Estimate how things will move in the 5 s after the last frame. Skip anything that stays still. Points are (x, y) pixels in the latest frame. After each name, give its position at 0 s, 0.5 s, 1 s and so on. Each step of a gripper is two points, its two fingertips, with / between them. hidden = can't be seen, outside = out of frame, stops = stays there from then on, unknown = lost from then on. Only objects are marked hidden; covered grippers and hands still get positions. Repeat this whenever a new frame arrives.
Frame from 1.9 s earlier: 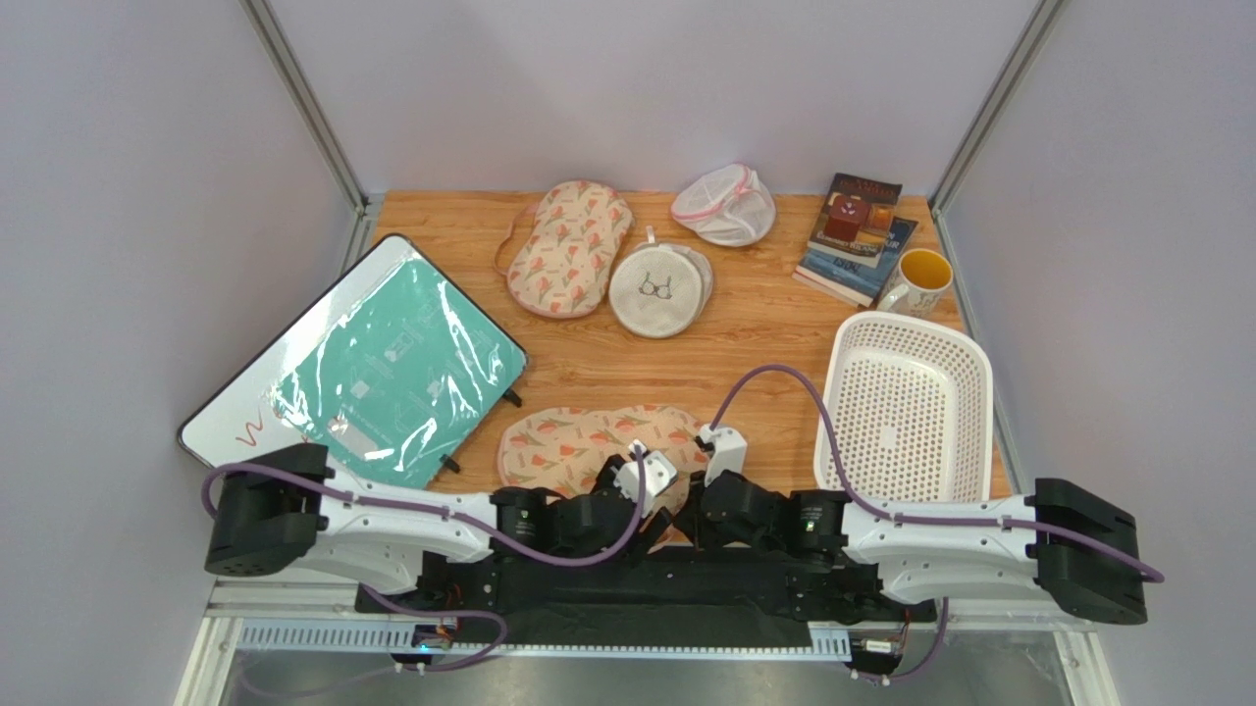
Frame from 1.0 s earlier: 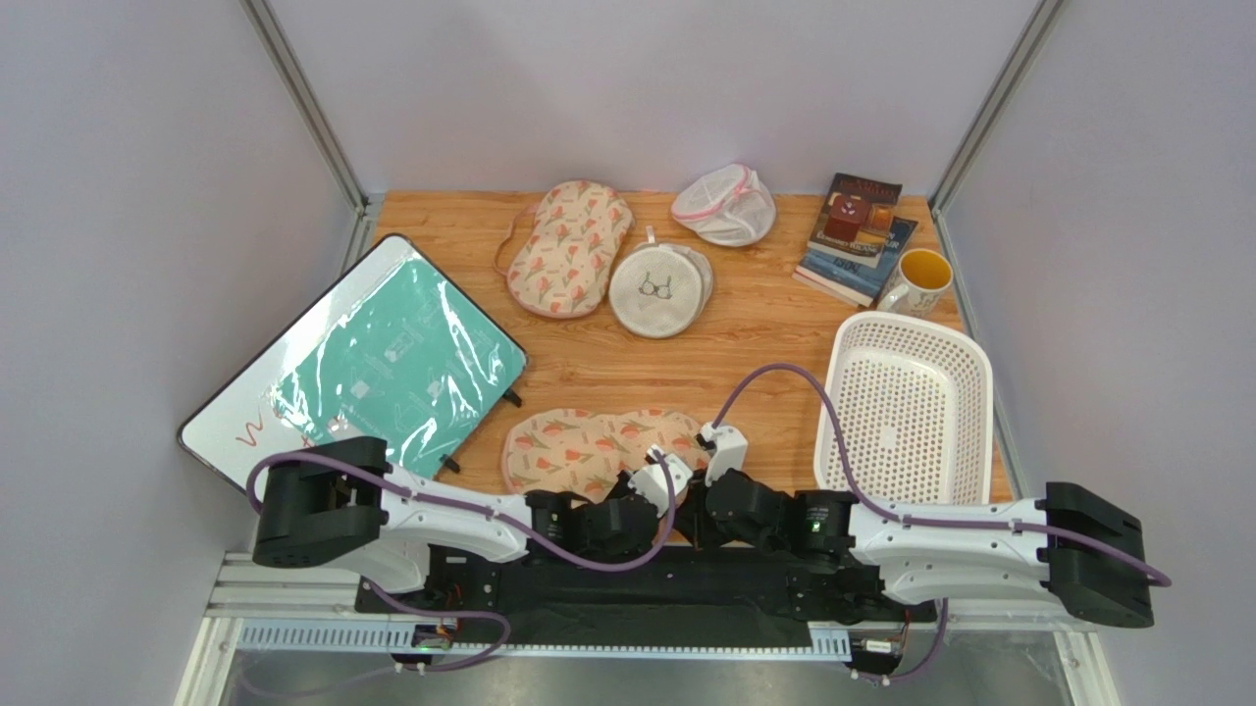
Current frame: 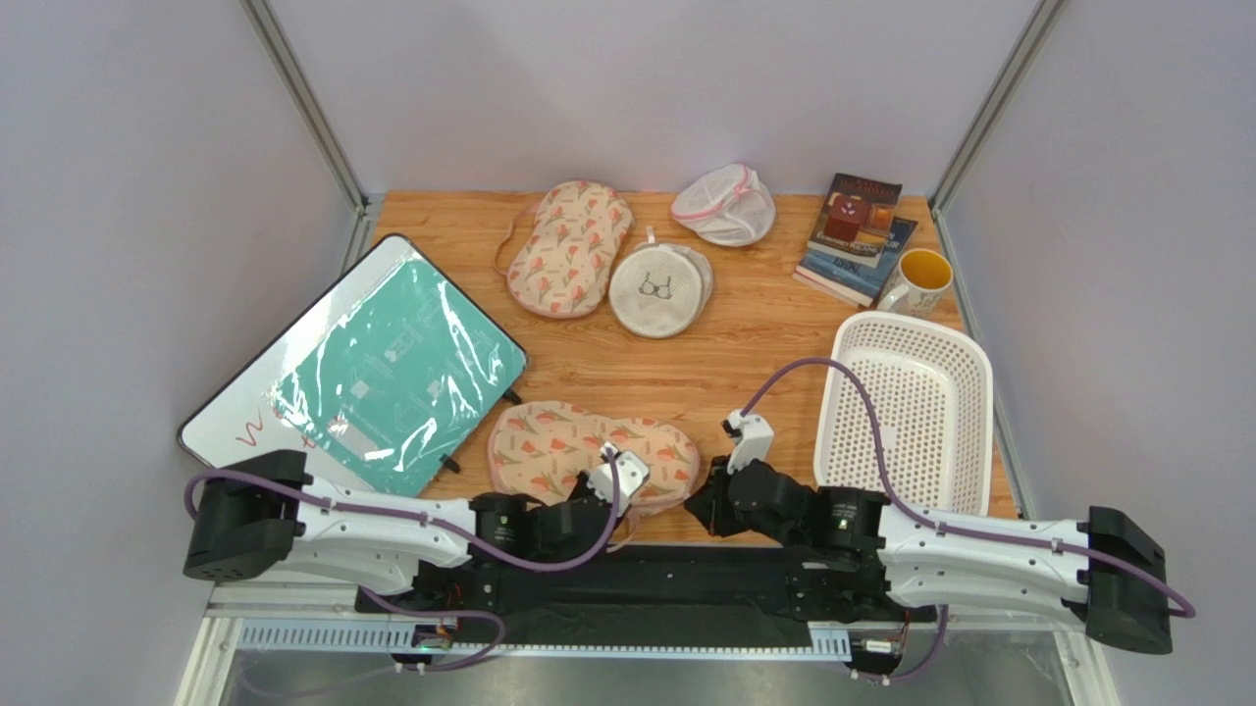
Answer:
peach patterned laundry bag: (593, 457) (595, 459) (593, 459) (597, 457) (597, 457) (600, 459) (608, 463) (619, 460) (642, 442) stops
robot's left gripper: (620, 507)/(620, 507) (620, 488)/(650, 520) (647, 495)/(676, 528) (665, 508)/(665, 508) (659, 512)/(659, 512) (649, 521)/(651, 523) (565, 480)/(614, 501) (538, 478)/(587, 486) (585, 424)/(633, 443) (625, 453)/(663, 497) (644, 485)/(674, 534)

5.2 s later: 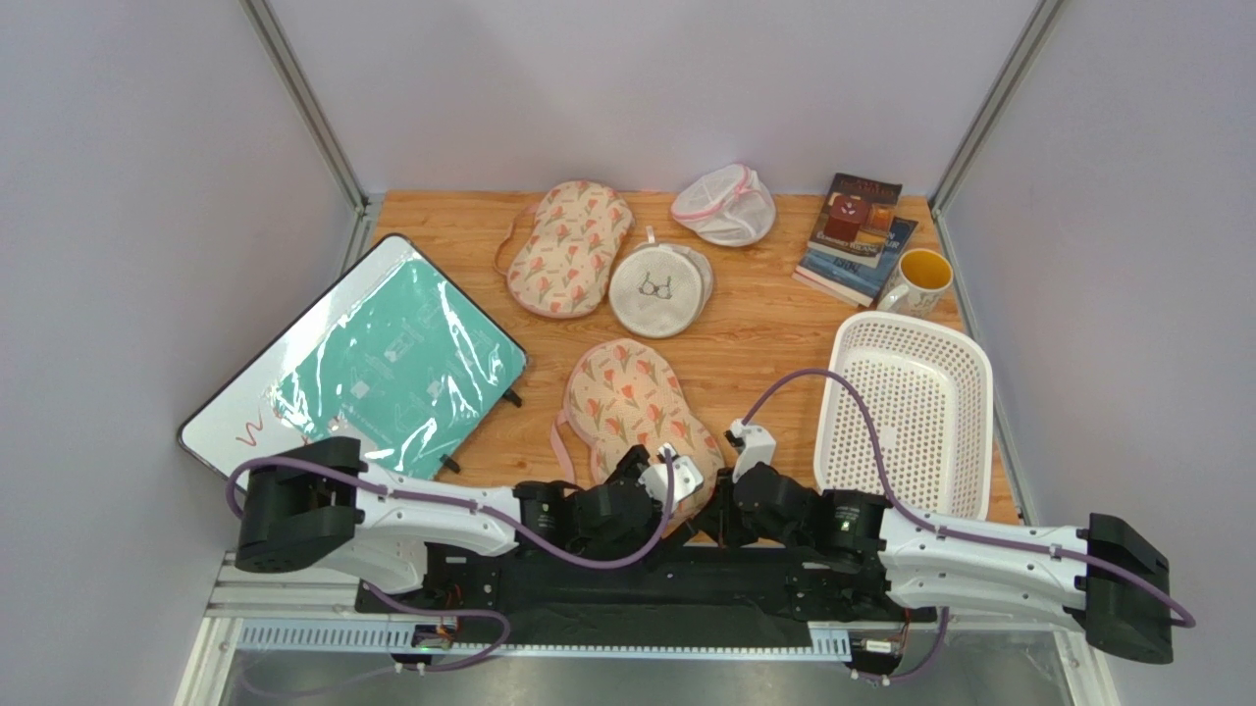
peach patterned laundry bag: (640, 433) (642, 430) (630, 429) (621, 437) (622, 445) (618, 445) (618, 449) (621, 445) (621, 442) (595, 444) (585, 449)
robot's left gripper: (652, 486)/(683, 534) (660, 494)/(672, 510) (663, 498)/(663, 498) (642, 517)/(642, 517) (611, 507)/(639, 548) (661, 491)/(691, 537) (666, 497)/(685, 525) (673, 512)/(673, 512) (648, 515)/(648, 515) (622, 514)/(622, 514) (618, 520)/(618, 520)

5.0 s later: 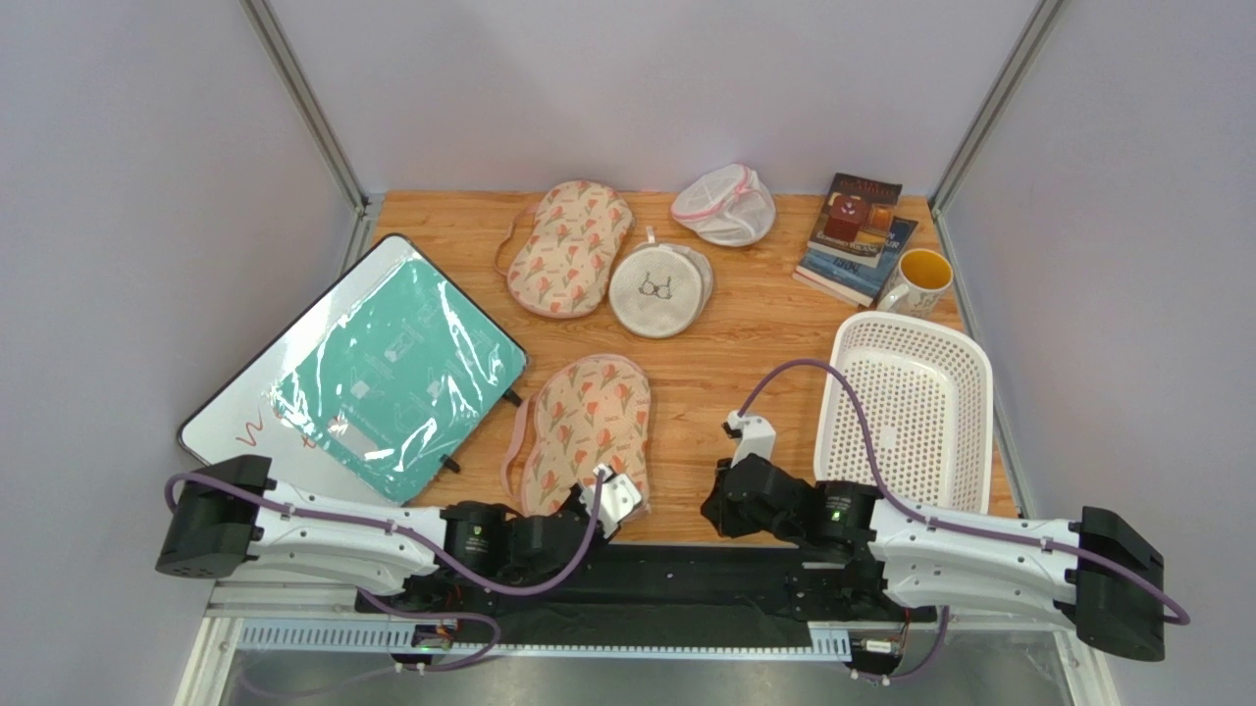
peach patterned laundry bag: (585, 449) (598, 453) (600, 455) (603, 455) (605, 455) (608, 450) (618, 438) (624, 432) (626, 434) (644, 434) (679, 422)
robot's left gripper: (617, 519)/(617, 519) (636, 494)/(668, 544) (517, 423)/(571, 431) (465, 442)/(521, 437) (461, 444)/(516, 438) (457, 445)/(513, 438) (470, 447)/(525, 442) (477, 446)/(531, 444) stops
robot's right gripper: (705, 509)/(705, 509) (702, 507)/(714, 505) (647, 491)/(676, 475) (551, 545)/(577, 514) (561, 544)/(581, 519) (573, 525)/(573, 525) (621, 454)/(621, 454) (616, 479)/(616, 479) (631, 466)/(631, 466) (736, 439)/(736, 439) (779, 451)/(779, 451)

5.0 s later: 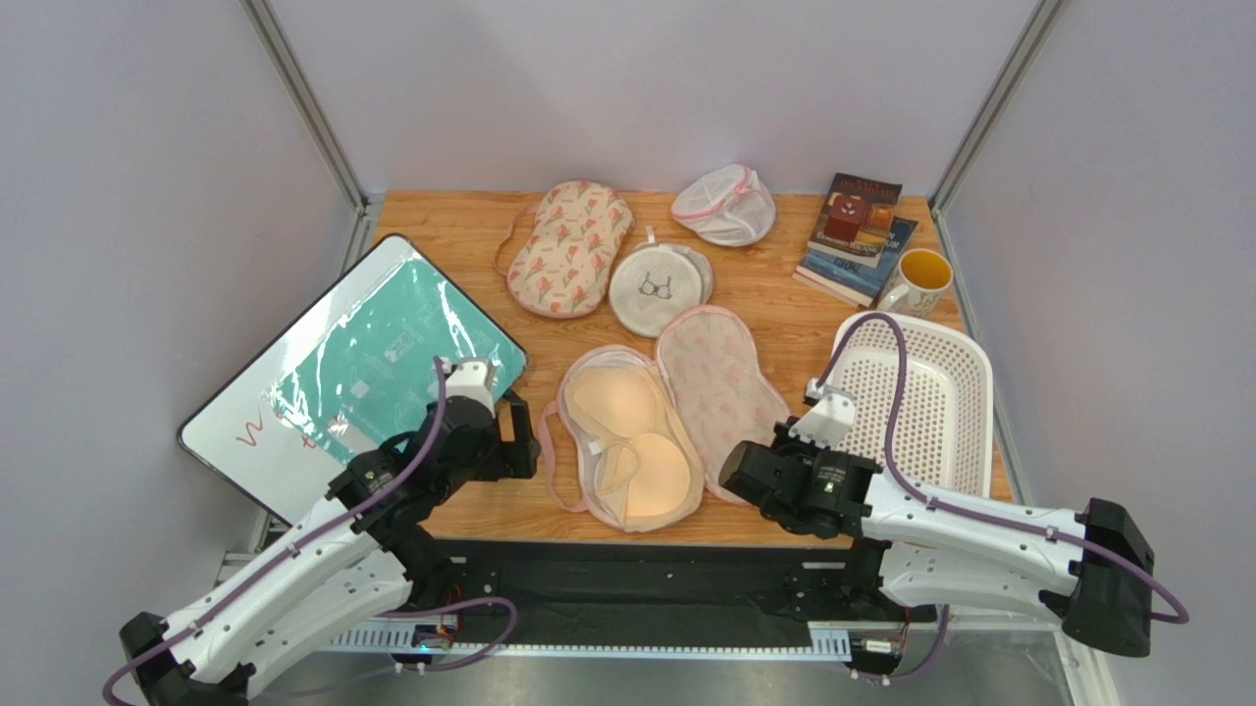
beige bra: (630, 441) (626, 443) (626, 443) (626, 443) (626, 443) (623, 441) (664, 376) (773, 333) (895, 362) (917, 408) (912, 432)
robot's right gripper: (779, 451)/(779, 451) (770, 435)/(824, 453) (658, 462)/(712, 448) (642, 487)/(693, 472) (650, 492)/(691, 484) (664, 477)/(664, 477) (676, 375)/(676, 375) (815, 265)/(815, 265) (969, 289)/(969, 289) (965, 366)/(971, 369) (888, 340)/(961, 366)

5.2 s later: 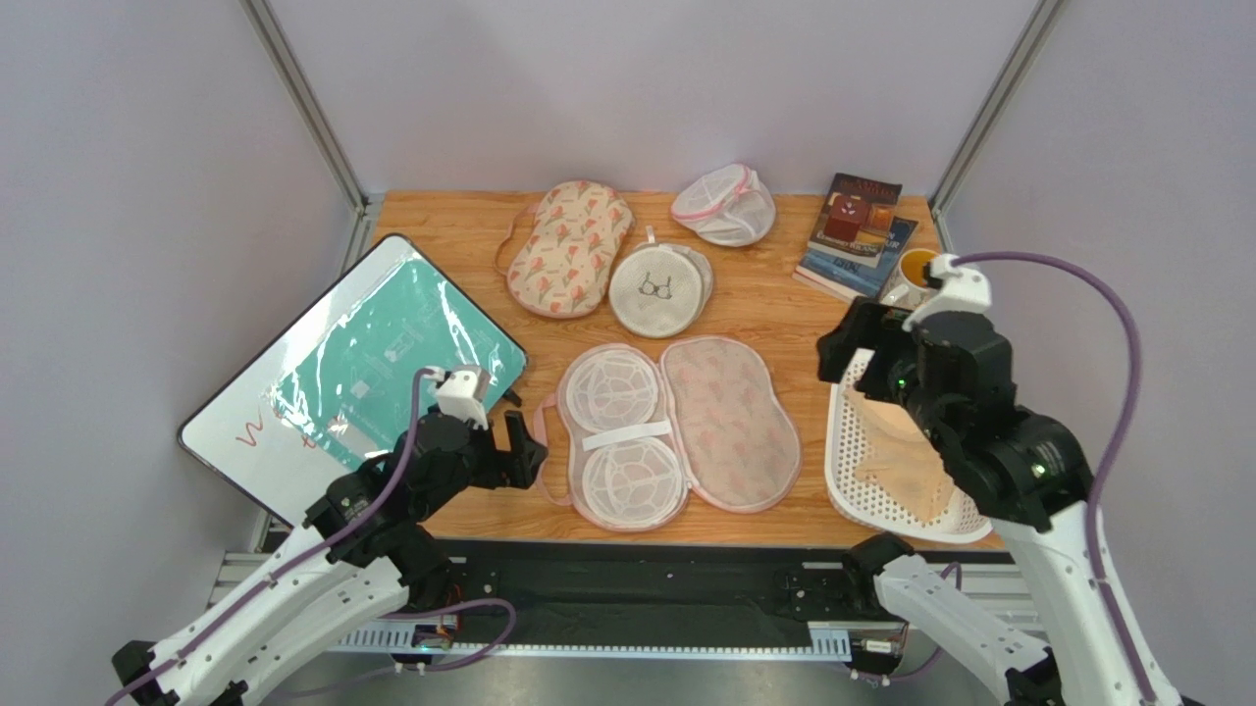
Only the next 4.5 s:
robot's right gripper: (821, 341)/(885, 353) (744, 377)/(797, 381) (754, 377)/(786, 380) (765, 382)/(789, 384) (769, 383)/(769, 383) (759, 326)/(759, 326) (683, 351)/(683, 351) (615, 403)/(639, 397) (611, 396)/(663, 381) (711, 406)/(768, 401)

